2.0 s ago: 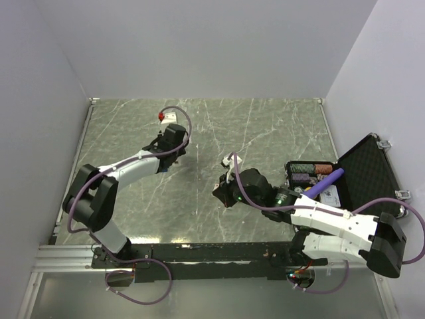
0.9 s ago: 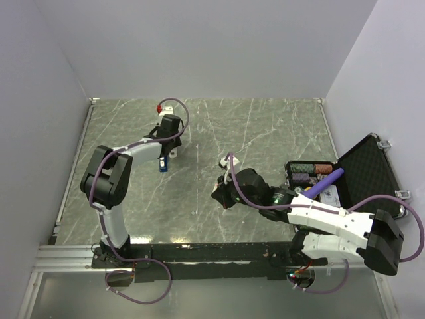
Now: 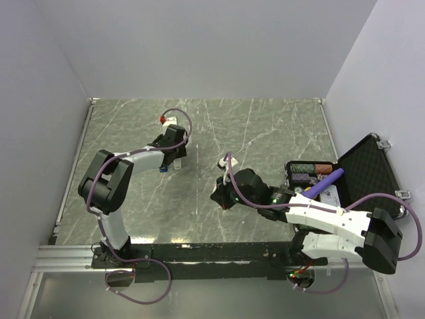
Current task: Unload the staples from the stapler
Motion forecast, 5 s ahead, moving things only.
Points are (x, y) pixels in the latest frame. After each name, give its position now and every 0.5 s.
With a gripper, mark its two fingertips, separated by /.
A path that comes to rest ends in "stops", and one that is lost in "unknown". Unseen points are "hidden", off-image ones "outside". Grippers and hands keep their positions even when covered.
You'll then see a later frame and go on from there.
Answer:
robot's left gripper: (173, 152)/(181, 150) (173, 149)/(176, 149) (176, 147)/(176, 147) (178, 145)/(178, 145) (178, 156)/(178, 156) (179, 157)/(179, 157) (186, 151)/(189, 151) (193, 151)/(203, 151) (186, 158)/(200, 160) (184, 165)/(197, 169) (185, 171)/(198, 175)
robot's right gripper: (211, 196)/(211, 196) (211, 197)/(211, 197) (211, 197)/(211, 197) (211, 198)/(211, 198) (210, 198)/(210, 198) (209, 198)/(209, 198) (213, 196)/(215, 195) (219, 197)/(230, 191) (231, 195)/(242, 190) (223, 204)/(231, 199) (224, 212)/(231, 206)

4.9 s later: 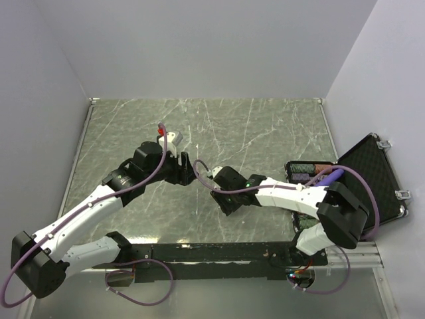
robot's right gripper: (223, 211)/(230, 205) (223, 211)/(231, 204) (223, 208)/(231, 202) (225, 208)/(231, 203) (226, 207)/(230, 204) (227, 206)/(229, 204) (231, 194)/(234, 193) (234, 192)/(238, 191) (237, 194)/(240, 193) stops

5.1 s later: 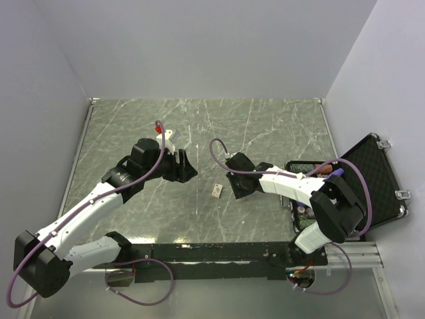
robot's left gripper: (183, 169)/(196, 172) (183, 169)/(196, 172) (182, 168)/(196, 172) (174, 162)/(189, 165) (147, 153)/(166, 152) (134, 153)/(154, 150) stops
robot's right gripper: (237, 195)/(241, 194) (236, 195)/(242, 193) (231, 191)/(238, 189) (213, 208)/(221, 202) (199, 218)/(208, 210) (190, 219)/(199, 211) (187, 217)/(196, 209) (190, 217)/(196, 211) (192, 214)/(195, 211) (195, 211)/(196, 210) (205, 206)/(206, 205)

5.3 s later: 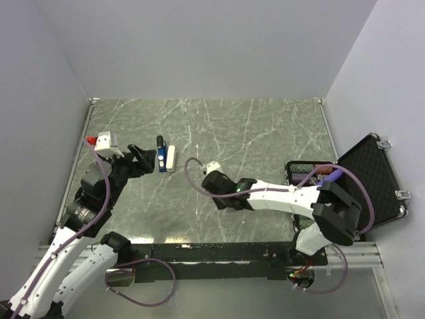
small staple box tray: hidden hidden hidden hidden hidden (238, 195) (238, 196) (238, 197) (237, 201) (238, 206) (238, 207)
robot's left gripper: (135, 153)/(154, 150) (136, 153)/(156, 150) (137, 153)/(156, 150) (137, 152)/(157, 149) (138, 152)/(158, 150) (145, 154)/(165, 152) (152, 156)/(171, 155) (152, 156)/(171, 155) (153, 156)/(172, 155) (155, 157)/(173, 156) (172, 170)/(189, 171)
robot's right gripper: (219, 200)/(220, 199) (236, 194)/(237, 193) (239, 194)/(240, 193) (238, 195)/(240, 194) (237, 195)/(242, 194) (240, 188)/(245, 187) (244, 186)/(244, 186) (239, 188)/(239, 188) (235, 194)/(235, 194) (235, 200)/(235, 200) (240, 192)/(240, 192)

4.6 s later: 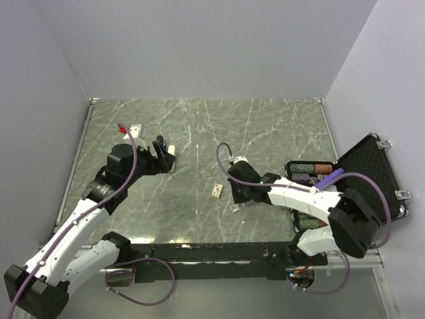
robot's left gripper: (156, 158)/(174, 157) (180, 174)/(196, 176) (200, 172)/(200, 172) (212, 181)/(212, 181) (218, 191)/(218, 191) (216, 193)/(216, 193) (208, 197)/(208, 197) (210, 200)/(210, 200) stops
robot's right gripper: (235, 198)/(235, 198) (241, 193)/(241, 193) (243, 197)/(243, 197) (244, 198)/(244, 198) (245, 198)/(245, 198) (245, 202)/(250, 200) (243, 203)/(248, 202) (242, 203)/(246, 202) stops

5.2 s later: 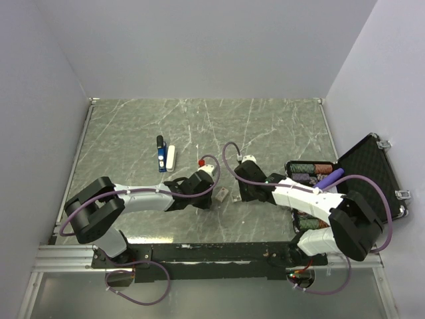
small staple box tray: (238, 197) (236, 188) (234, 187) (233, 189) (231, 191) (229, 196) (228, 197) (227, 197) (225, 197) stops
robot's right gripper: (245, 195)/(245, 195) (243, 184)/(243, 184) (240, 184)/(240, 184) (240, 185)/(240, 185) (240, 189)/(240, 189) (238, 193)/(238, 193) (238, 195)/(238, 195) (239, 196)/(239, 196) (237, 194)/(237, 194) (237, 194)/(237, 194) (235, 191)/(235, 191)

